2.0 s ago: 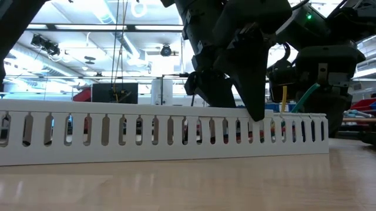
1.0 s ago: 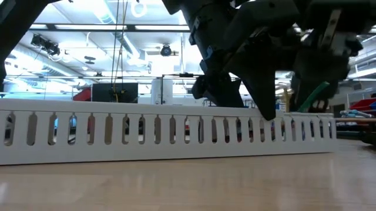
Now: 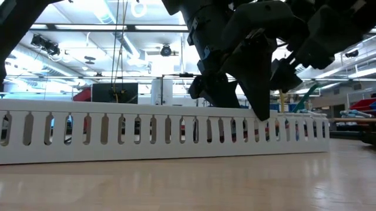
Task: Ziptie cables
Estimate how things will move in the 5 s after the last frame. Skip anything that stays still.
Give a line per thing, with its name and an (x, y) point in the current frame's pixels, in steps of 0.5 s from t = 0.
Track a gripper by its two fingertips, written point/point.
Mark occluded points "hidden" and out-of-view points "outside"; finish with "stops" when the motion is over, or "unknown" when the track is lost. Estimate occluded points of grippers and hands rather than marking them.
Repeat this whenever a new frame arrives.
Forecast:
robot's left gripper: (243, 127)/(262, 120) (242, 128)/(261, 120) (240, 129)/(259, 121) (240, 129)/(259, 121) (239, 130)/(258, 122) (242, 129)/(261, 121) (249, 127)/(266, 120) (252, 125)/(267, 119) (251, 127)/(267, 120) stops
robot's right gripper: (297, 60)/(270, 86) (291, 67)/(259, 92) (319, 93)/(297, 112) (349, 133)/(347, 134) (333, 158)/(333, 158) (321, 153)/(321, 153) (319, 152)/(319, 152) (323, 137)/(323, 137) (338, 141)/(338, 141) (310, 154)/(310, 154) (297, 149)/(297, 149)

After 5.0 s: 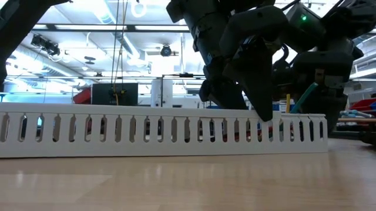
white slotted duct with cables: (160, 132) (163, 131) (169, 132) (169, 132) (169, 132) (169, 132) (169, 132) (166, 132) (162, 131) stops
robot's left gripper: (254, 128)/(270, 120) (260, 132)/(277, 123) (261, 132)/(278, 124) (263, 131)/(281, 123) (260, 132)/(278, 123) (259, 133)/(275, 125) (259, 134)/(272, 125) (266, 129)/(281, 122) (255, 130)/(267, 123) stops
robot's right gripper: (297, 149)/(297, 149) (298, 149)/(298, 149) (305, 148)/(305, 148) (316, 93)/(316, 93) (303, 71)/(295, 79) (312, 98)/(283, 122) (294, 108)/(267, 118) (296, 94)/(274, 106) (327, 107)/(309, 118) (325, 143)/(325, 143) (316, 150)/(316, 150)

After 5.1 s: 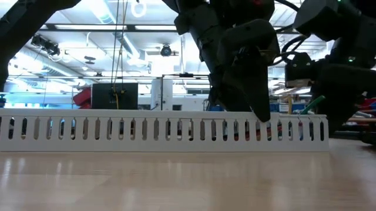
white slotted duct with cables: (163, 131) (166, 131) (165, 131) (173, 131) (174, 131) (174, 131) (166, 131) (137, 130) (144, 120) stops
robot's left gripper: (254, 130)/(265, 123) (257, 130)/(267, 121) (253, 130)/(264, 123) (246, 131)/(260, 121) (213, 86)/(218, 72) (147, 94)/(138, 90) (139, 124)/(128, 127) (182, 129)/(179, 126) (188, 99)/(191, 94) (135, 50)/(123, 23) (124, 78)/(116, 48)
robot's right gripper: (314, 146)/(314, 146) (288, 148)/(288, 148) (327, 133)/(327, 133) (344, 122)/(344, 122) outside outside (334, 133)/(334, 133) (257, 125)/(257, 125) (254, 81)/(254, 81) (267, 110)/(267, 110) (271, 128)/(271, 128)

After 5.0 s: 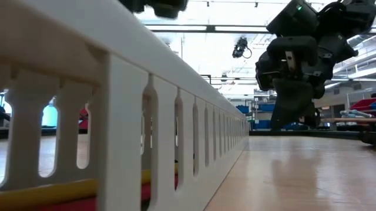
white slotted duct with cables: (144, 120) (184, 118) (249, 122) (273, 126) (273, 126) (274, 132) (266, 131) (264, 131) (264, 131) (262, 131) (248, 131)
robot's left gripper: (124, 78)/(116, 48) (175, 127)/(184, 108) (214, 117)/(226, 107) (184, 78)/(189, 66) (191, 114)/(204, 103) (261, 116)/(278, 106) (166, 31)/(170, 25) (169, 71)/(168, 71) (177, 102)/(176, 102) (179, 117)/(179, 118) (172, 120)/(171, 119)
robot's right gripper: (271, 128)/(271, 128) (244, 141)/(244, 141) (239, 93)/(239, 93) (272, 98)/(272, 98) (257, 128)/(257, 128) (226, 103)/(226, 103) (271, 59)/(271, 59) (241, 60)/(241, 60) (266, 82)/(266, 82) (321, 104)/(321, 105) (341, 135)/(341, 135)

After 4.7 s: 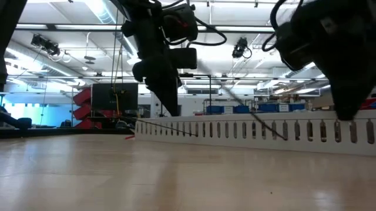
white slotted duct with cables: (258, 131) (241, 131) (219, 130) (210, 130) stops
robot's left gripper: (176, 119)/(176, 119) (171, 119)/(170, 119) (167, 86)/(166, 84) (158, 33)/(158, 31) (180, 21)/(182, 18) (184, 27)/(186, 25) (145, 47)/(144, 39) (123, 83)/(123, 71) (115, 104)/(107, 98) (116, 123)/(107, 125) (125, 127)/(117, 129)
robot's right gripper: (347, 122)/(347, 122) (331, 140)/(331, 140) (295, 107)/(295, 107) (277, 48)/(277, 48) (266, 51)/(266, 52) (258, 49)/(257, 50) (233, 38)/(229, 52) (221, 63)/(214, 77) (204, 88)/(199, 101) (200, 90)/(198, 103) (201, 94)/(198, 103)

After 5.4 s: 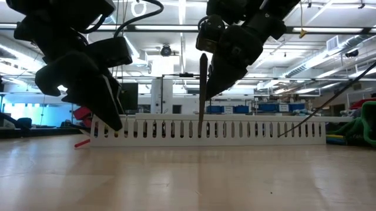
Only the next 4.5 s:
robot's left gripper: (127, 126)/(120, 128) (127, 127)/(119, 128) (127, 127)/(119, 128) (126, 127)/(119, 128) (127, 126)/(121, 126) (126, 127)/(120, 127) (125, 128)/(118, 128) (127, 127)/(121, 127) (132, 127)/(126, 127) (135, 128)/(130, 128)
robot's right gripper: (200, 100)/(200, 100) (207, 108)/(207, 108) (211, 116)/(211, 116) (208, 123)/(208, 123) (198, 110)/(198, 110) (203, 119)/(203, 119) (190, 129)/(190, 129) (197, 121)/(197, 121) stops

